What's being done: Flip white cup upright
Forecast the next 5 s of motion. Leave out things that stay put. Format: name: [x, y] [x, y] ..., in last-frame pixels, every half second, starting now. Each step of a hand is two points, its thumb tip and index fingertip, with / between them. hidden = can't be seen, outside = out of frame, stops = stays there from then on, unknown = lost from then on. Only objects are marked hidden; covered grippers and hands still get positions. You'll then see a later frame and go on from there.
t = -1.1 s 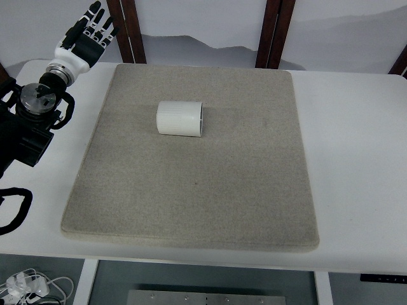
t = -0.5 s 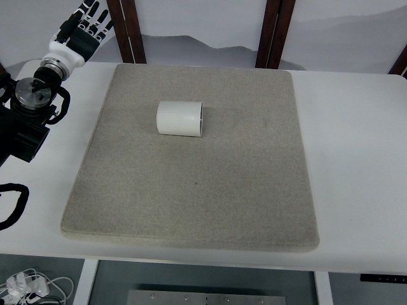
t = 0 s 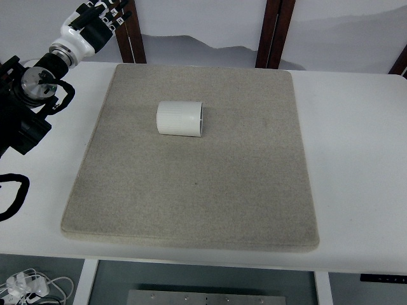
white cup: [180, 119] [180, 119] [180, 119] [180, 119] [180, 119] [180, 119] [180, 119] [180, 118] [184, 113] [197, 95] [194, 87]
black and white robot hand: [104, 6]/[118, 0] [143, 42]/[154, 13] [174, 78]/[187, 32] [170, 111]/[196, 68] [169, 125]/[199, 87] [175, 130]/[205, 94] [181, 135]/[210, 100] [180, 138]/[210, 106] [186, 131]/[212, 100] [202, 112]/[220, 75] [198, 99]/[209, 60]

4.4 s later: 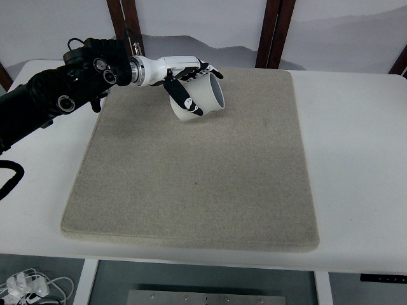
white cup: [197, 97] [195, 89] [192, 81] [188, 84] [184, 95] [181, 99] [180, 101] [180, 103] stops
black and white robot hand: [202, 114]/[223, 78] [199, 102]/[211, 63] [196, 89]/[200, 49] [193, 91]/[191, 51] [189, 101]/[187, 63] [187, 105]/[183, 68] [184, 99]/[179, 61] [179, 90]/[176, 49] [174, 80]/[171, 37] [136, 10]/[130, 0] [80, 0]/[89, 0]

